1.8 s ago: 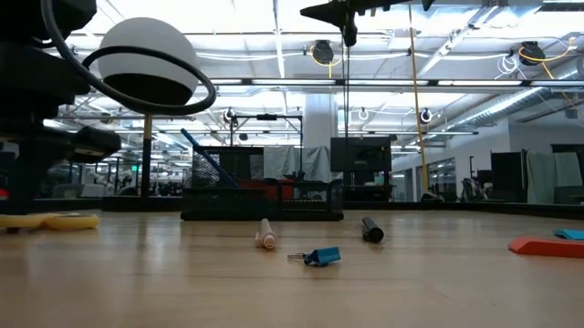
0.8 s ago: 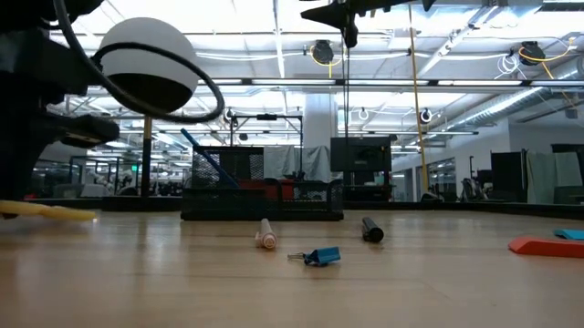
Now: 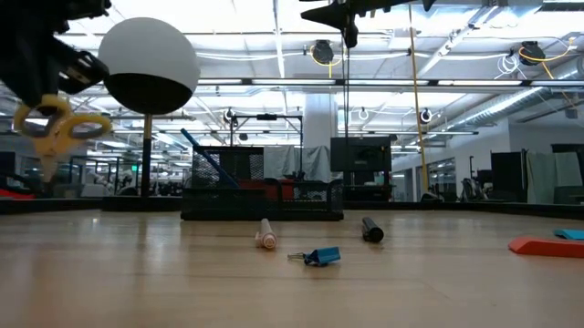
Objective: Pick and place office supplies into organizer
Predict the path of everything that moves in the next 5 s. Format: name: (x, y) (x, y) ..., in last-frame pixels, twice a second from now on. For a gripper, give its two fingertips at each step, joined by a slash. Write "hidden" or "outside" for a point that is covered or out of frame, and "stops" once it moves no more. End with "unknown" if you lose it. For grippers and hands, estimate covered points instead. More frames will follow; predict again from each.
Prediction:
yellow scissors: (57, 134) (89, 77) (153, 33) (186, 37) (219, 41) (252, 46) (253, 49) (243, 75) (233, 94) (223, 113) (225, 124)
robot's left gripper: (43, 104)/(43, 104) (102, 14)/(102, 14) outside outside outside outside outside (245, 18)/(245, 18) (238, 50)/(238, 50) (235, 69)/(235, 68) (234, 80)/(235, 68)
robot's right gripper: (300, 1)/(302, 16) (300, 7)/(303, 21) (300, 7)/(303, 21) (299, 0)/(302, 15) (299, 0)/(302, 15) outside/(302, 15) (299, 0)/(302, 15) (298, 2)/(301, 17) (294, 11)/(297, 26) stops

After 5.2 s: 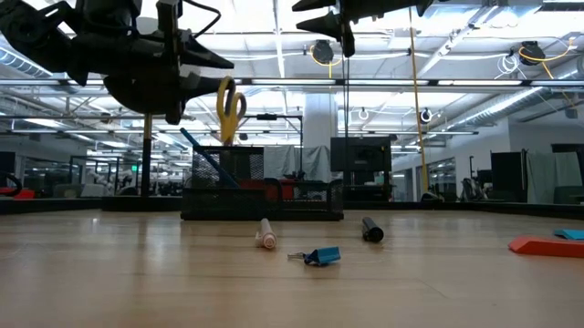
yellow scissors: (229, 126) (228, 133) (245, 140) (261, 147) stops
robot's left gripper: (234, 82)/(236, 65) (232, 99)/(237, 68) (238, 83)/(242, 50) (247, 41)/(246, 10) (221, 25)/outside (226, 29)/(199, 9) (238, 69)/(197, 60) (272, 87)/(228, 85) (279, 121)/(229, 122) (283, 149)/(228, 154) (280, 194)/(219, 199)
robot's right gripper: (294, 12)/(297, 26) (294, 11)/(297, 26) (294, 11)/(298, 26) (294, 11)/(297, 26) (294, 12)/(298, 27) (298, 23)/(302, 38) (302, 27)/(306, 43) (304, 29)/(308, 45) (304, 24)/(307, 40) (305, 17)/(307, 35) (304, 17)/(307, 35)

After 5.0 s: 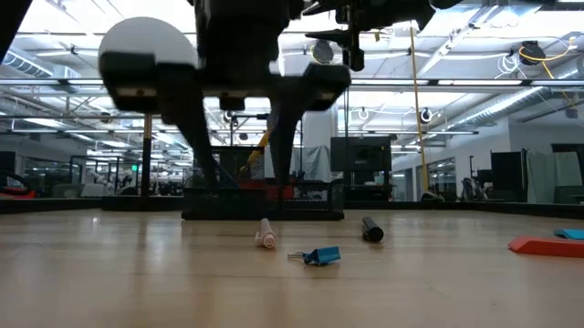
pink pen: (266, 234) (266, 234) (256, 236) (249, 237) (252, 236) (255, 238) (253, 214) (247, 168) (245, 107) (240, 51) (228, 28)
robot's left gripper: (281, 186)/(221, 192) (286, 232)/(222, 240) (265, 236)/(225, 239) (259, 237)/(233, 240) (254, 238)/(249, 238) (259, 238)/(259, 238) (257, 195)/(257, 195) (254, 152)/(254, 152) (257, 80)/(257, 80) (258, 17)/(258, 17) outside

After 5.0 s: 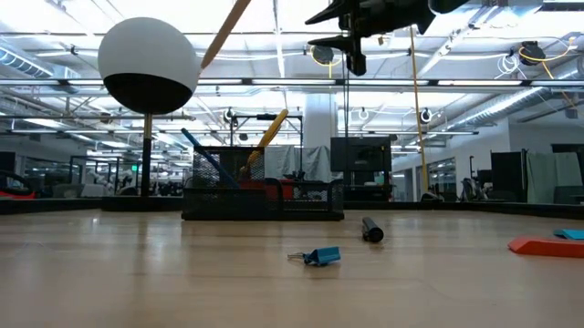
pink pen: (227, 26) (269, 16) (291, 21) (290, 7) (280, 15) (269, 35) (263, 55) (254, 81) (240, 110) (219, 141) (228, 163)
robot's left gripper: outside outside outside outside outside (272, 8)/(272, 8) (267, 31)/(267, 31) (261, 57)/(261, 57) (246, 87)/(246, 87) (227, 118)/(227, 118) (216, 137)/(216, 137)

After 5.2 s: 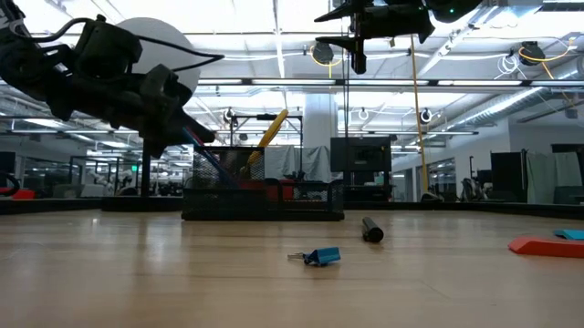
blue pen: (215, 162) (228, 154) (214, 163) stops
red pen: (217, 160) (232, 152) (219, 157) stops
robot's left gripper: (216, 136)/(216, 136) (228, 120)/(230, 106) (262, 60)/(264, 41) (265, 9)/outside outside outside outside outside outside outside outside
robot's right gripper: (315, 22)/(316, 37) (314, 21)/(316, 37) outside/(315, 10) outside outside outside outside (381, 66)/(362, 75) (356, 121)/(338, 125) (385, 163)/(363, 166) (407, 192)/(378, 193)

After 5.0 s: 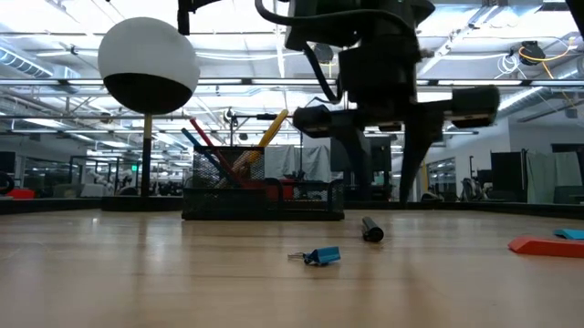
black marker: (371, 230) (371, 230) (371, 230) (370, 229) (360, 229) (355, 227) (321, 192) hidden hidden hidden hidden
robot's right gripper: (407, 192)/(378, 193) (401, 198)/(371, 197) (386, 201)/(358, 200) (394, 224)/(366, 224) (394, 226)/(386, 226) (390, 223)/(386, 223) (354, 184)/(351, 185) (293, 123)/(291, 124) (226, 17)/(225, 21) outside outside

